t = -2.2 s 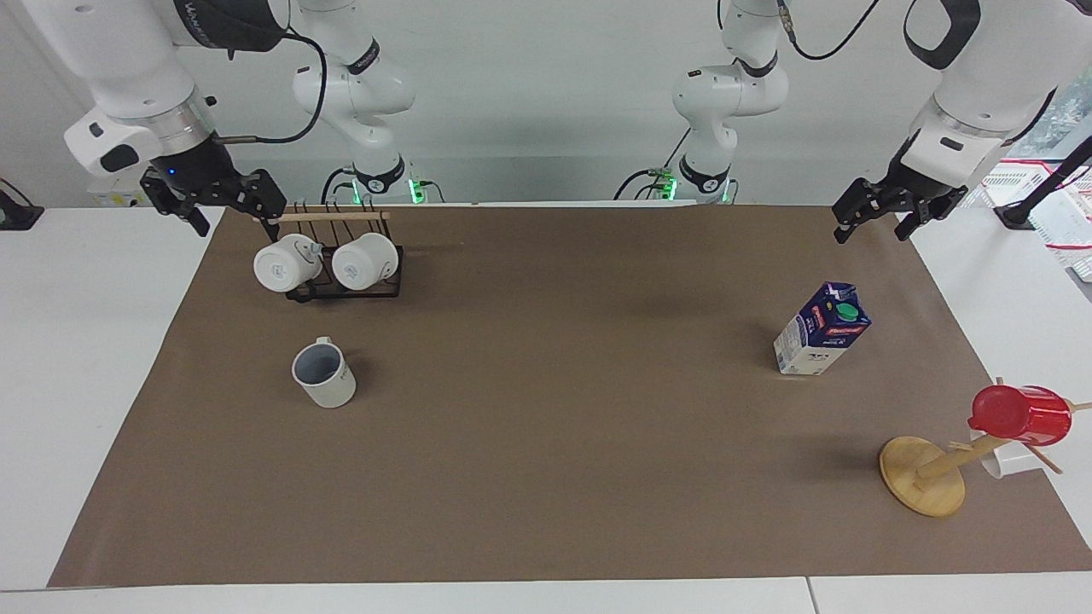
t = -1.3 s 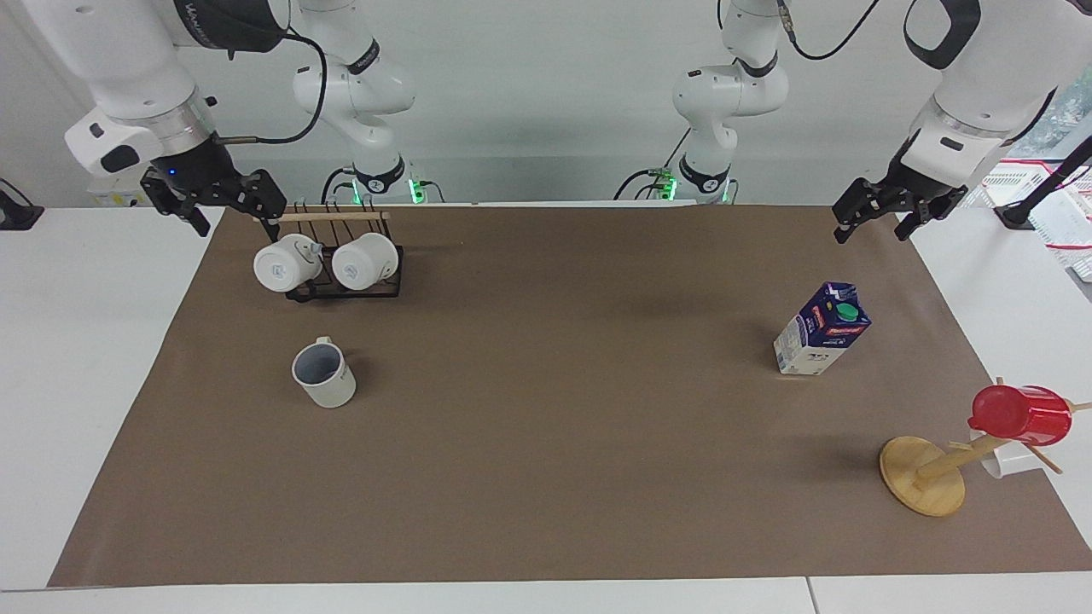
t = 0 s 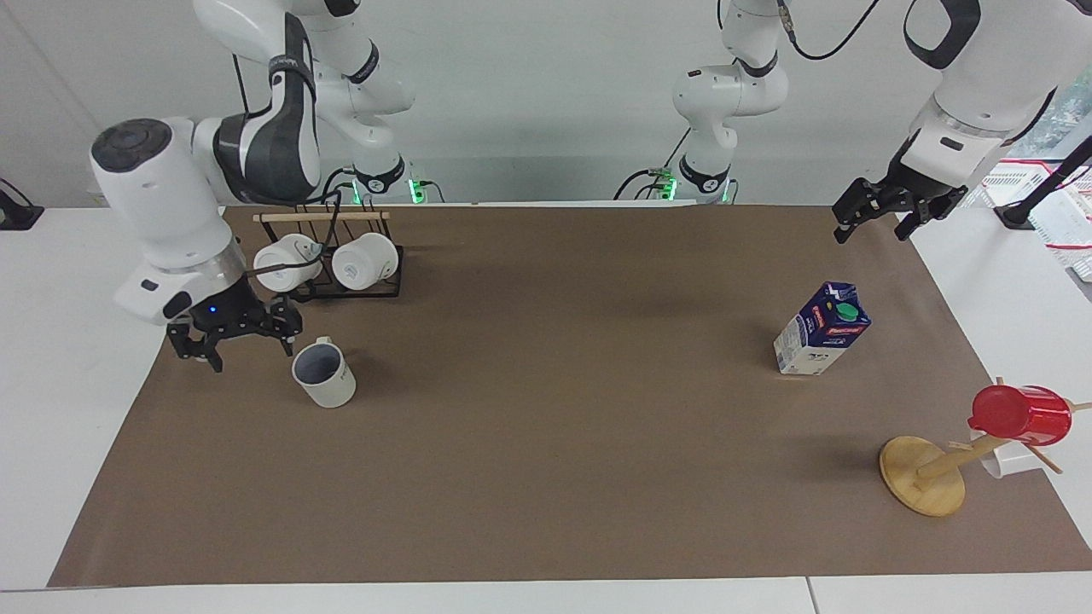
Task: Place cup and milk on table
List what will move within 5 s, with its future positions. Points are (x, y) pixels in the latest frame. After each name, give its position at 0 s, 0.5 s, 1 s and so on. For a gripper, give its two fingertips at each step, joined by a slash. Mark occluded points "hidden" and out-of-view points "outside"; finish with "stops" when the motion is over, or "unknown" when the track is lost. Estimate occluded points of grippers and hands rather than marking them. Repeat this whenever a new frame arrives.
white mug with dark interior: (324, 373) (324, 373) (326, 374) (327, 375) (387, 366) (464, 354) (513, 346) stops
blue and white milk carton: (821, 331) (821, 331) (821, 331) (821, 331) (821, 331) (821, 331) (823, 334) (825, 332) (735, 339) (656, 338) (586, 336)
robot's left gripper: (843, 239)/(900, 235) (842, 237)/(898, 234) (846, 259)/(901, 254) (833, 297)/(886, 294) (816, 321)/(866, 320) (812, 319)/(862, 319) (824, 321)/(850, 321) (835, 313)/(859, 313) (736, 320)/(761, 319) (625, 319)/(649, 317) (577, 319)/(600, 316)
robot's right gripper: (223, 367)/(288, 353) (264, 387)/(319, 369) (279, 389)/(321, 374) (303, 385)/(306, 384) (330, 375)/(333, 374) (456, 360)/(458, 359) (497, 346)/(500, 345) (499, 349)/(501, 348) (475, 353)/(511, 345) (360, 309)/(418, 309) (251, 270)/(310, 275)

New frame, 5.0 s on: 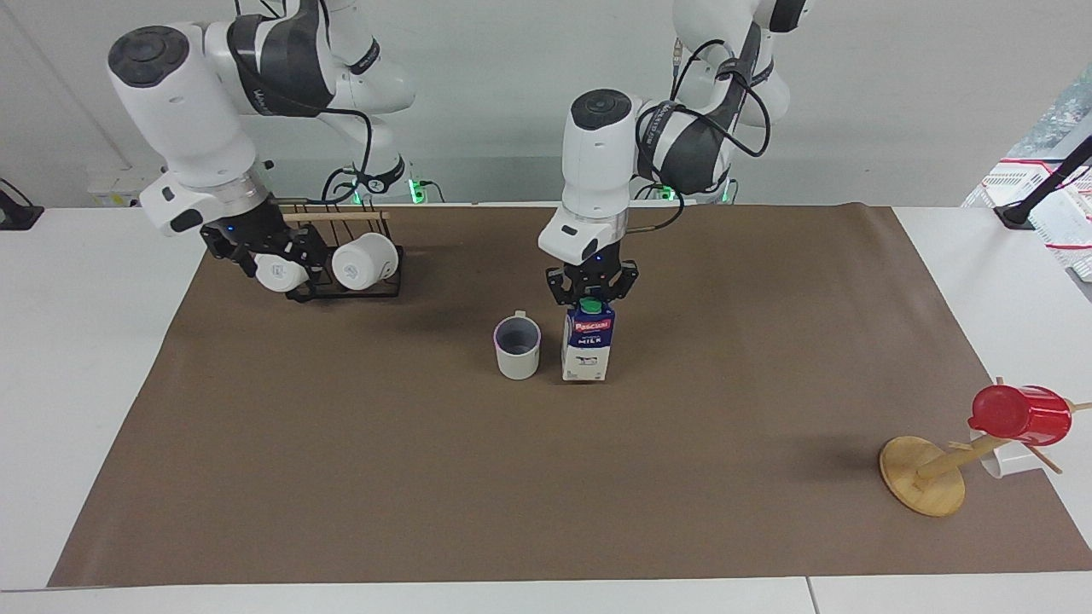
robot's left gripper: (578, 318)/(601, 316) (569, 318)/(591, 315) (566, 321)/(588, 317) (559, 319)/(584, 314) (547, 312)/(598, 303) (622, 291)/(674, 278) (740, 288)/(794, 280) (832, 251)/(890, 247) (844, 239)/(901, 234) stops
robot's right gripper: (258, 274)/(317, 279) (215, 237)/(276, 242) (215, 227)/(277, 232) stops

